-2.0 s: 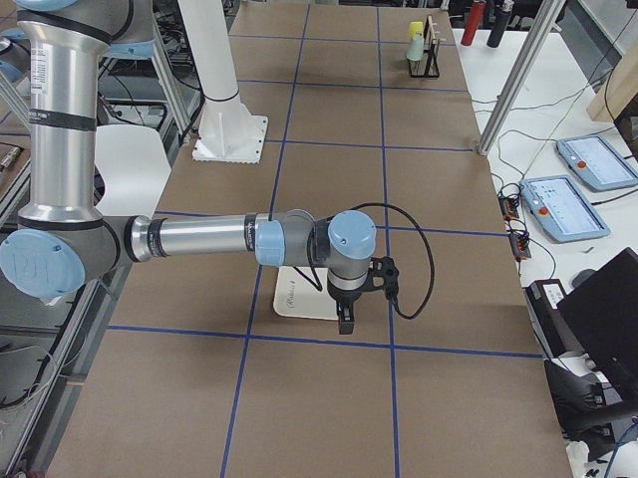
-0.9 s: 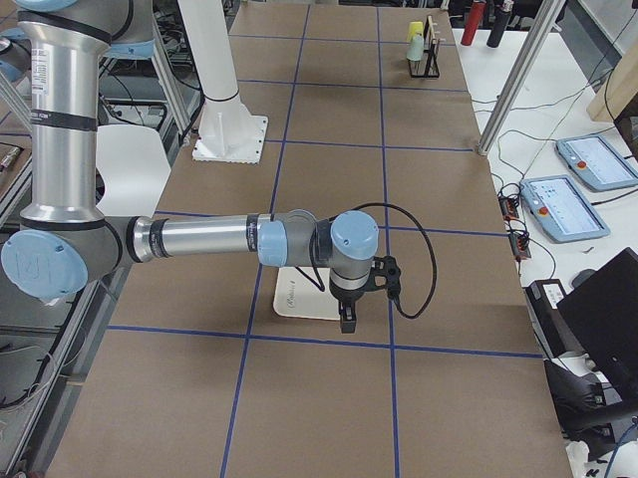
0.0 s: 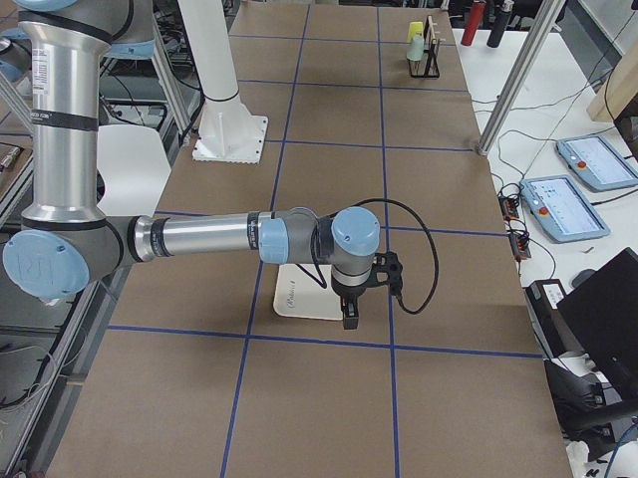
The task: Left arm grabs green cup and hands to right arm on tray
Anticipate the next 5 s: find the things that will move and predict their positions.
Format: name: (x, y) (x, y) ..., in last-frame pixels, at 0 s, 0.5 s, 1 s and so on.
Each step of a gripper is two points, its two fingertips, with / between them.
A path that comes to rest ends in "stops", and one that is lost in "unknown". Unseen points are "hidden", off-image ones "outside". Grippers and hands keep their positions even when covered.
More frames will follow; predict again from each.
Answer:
robot's left gripper: outside outside/(388, 1) (389, 9)/(392, 17) (394, 20)/(397, 29) (397, 31)/(401, 40) (402, 38)/(406, 48) (405, 41)/(408, 52) (405, 40)/(408, 52) (410, 39)/(413, 51) (415, 39)/(418, 51) (416, 41)/(419, 52)

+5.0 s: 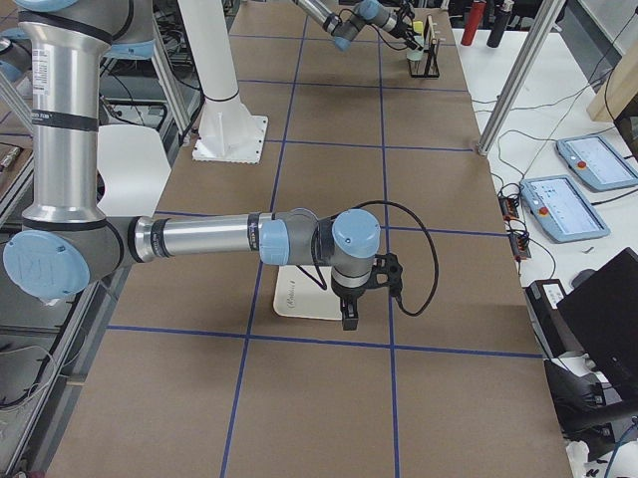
pale green cup: (416, 48) (417, 47) (417, 45) (419, 42) (422, 37) (427, 28) (432, 17) (438, 6) (428, 23) (415, 42) (393, 45)
robot's left gripper: (416, 41)/(419, 52) (417, 42)/(420, 52) (420, 41)/(422, 49) (424, 33)/(426, 41) (425, 30)/(427, 38) (429, 20)/(431, 27) (436, 4)/(438, 11) outside/(445, 4) (436, 13)/(444, 12) (415, 47)/(424, 40) (393, 55)/(404, 45)
robot's right gripper: (343, 288)/(347, 322) (343, 288)/(347, 322) (343, 288)/(347, 322) (343, 288)/(347, 322) (343, 288)/(347, 323) (346, 282)/(351, 317) (370, 271)/(377, 304) (422, 238)/(426, 271) (437, 175)/(434, 207) (424, 122)/(417, 152) (397, 86)/(391, 117)

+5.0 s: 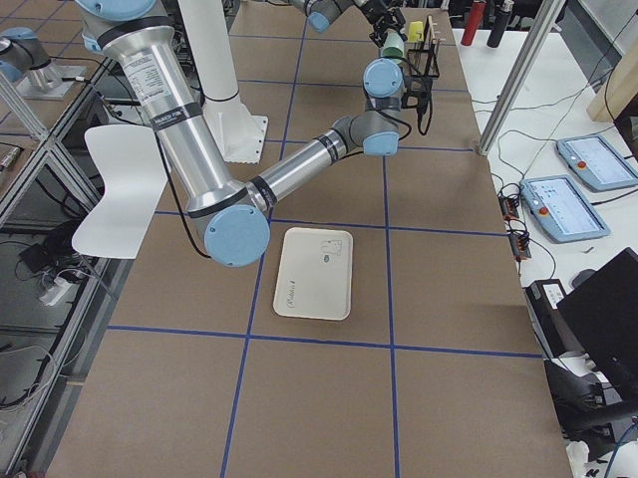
pale green cup: (393, 45) (383, 42) (373, 40) (368, 39) (365, 39) (360, 41) (356, 43) (355, 44) stops
robot's left gripper: (393, 55)/(404, 45) (375, 55)/(388, 45) (368, 51)/(383, 41) (366, 51)/(382, 42) (361, 52)/(377, 44) (351, 57)/(368, 49) (351, 56)/(368, 49) (349, 58)/(366, 51) stops
robot's right gripper: (397, 86)/(391, 117) (372, 63)/(370, 94) (358, 50)/(359, 80) (351, 48)/(353, 75) (352, 49)/(354, 74) (352, 49)/(353, 74) (350, 51)/(352, 74) (350, 52)/(351, 73) (350, 54)/(351, 73) stops

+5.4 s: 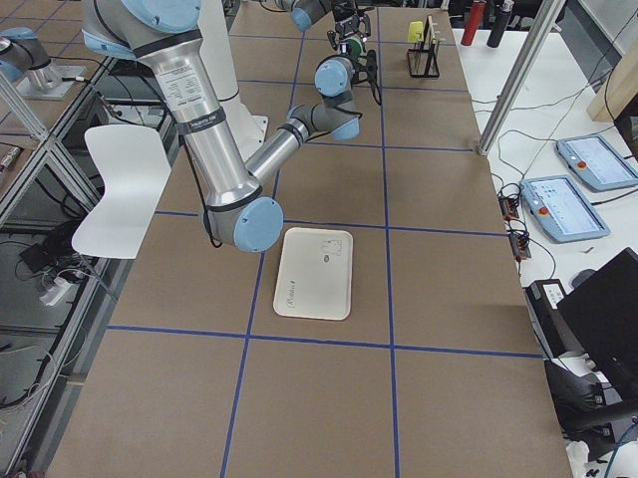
pale green cup: (352, 47) (351, 48) (350, 48) (352, 50) (357, 52) (380, 88) (403, 125) (407, 163) (383, 202) (359, 242) (344, 251)
robot's left gripper: (346, 61)/(364, 54) (347, 61)/(364, 54) (346, 61)/(364, 53) (343, 60)/(367, 50) (345, 59)/(369, 49) (347, 59)/(370, 48) (353, 57)/(374, 46) (366, 53)/(380, 45) (385, 38)/(395, 34) (396, 22)/(403, 25) (395, 19)/(401, 26)
robot's right gripper: (349, 58)/(350, 69) (349, 60)/(350, 68) (349, 63)/(349, 66) (349, 64)/(349, 65) (356, 66)/(356, 68) (386, 81)/(386, 82) (411, 122)/(411, 124) (409, 173)/(410, 174) (396, 217)/(397, 218) (367, 252)/(367, 253) (341, 256)/(341, 257)

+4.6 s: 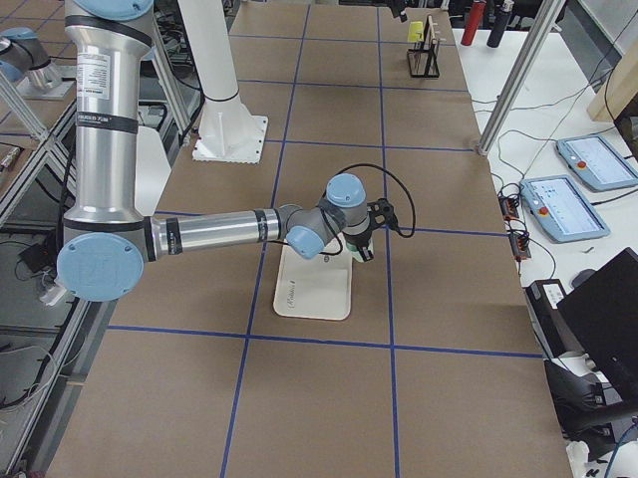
pale green cup: (356, 248) (341, 251) (327, 255) (323, 258) (323, 262) (323, 262) (323, 262) (323, 262) (323, 262) (323, 262) hidden
robot's left gripper: (396, 21)/(403, 25) (395, 19)/(401, 26) (395, 20)/(400, 27) (395, 20)/(400, 27) (394, 20)/(400, 28) (395, 17)/(401, 25) (392, 10)/(394, 21) outside/(379, 11) outside outside/(368, 1) outside/(358, 1)
robot's right gripper: (362, 253)/(363, 254) (339, 255)/(339, 256) (329, 257)/(329, 258) (326, 262)/(327, 264) (325, 258)/(330, 270) (334, 243)/(344, 269) (344, 244)/(353, 272) (351, 256)/(357, 286) (353, 262)/(359, 293) (355, 268)/(359, 300) (358, 279)/(362, 314)

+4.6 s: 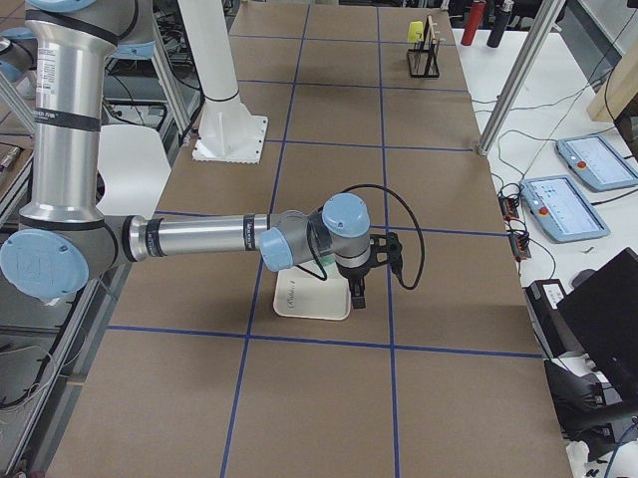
robot's left gripper: outside/(367, 2) outside/(356, 0) outside outside stops
robot's right gripper: (355, 270)/(359, 302) (360, 278)/(363, 313) (363, 269)/(363, 304) (353, 287)/(352, 323) (343, 302)/(341, 338) (345, 304)/(344, 340) (348, 304)/(348, 340) (349, 302)/(350, 338) stops

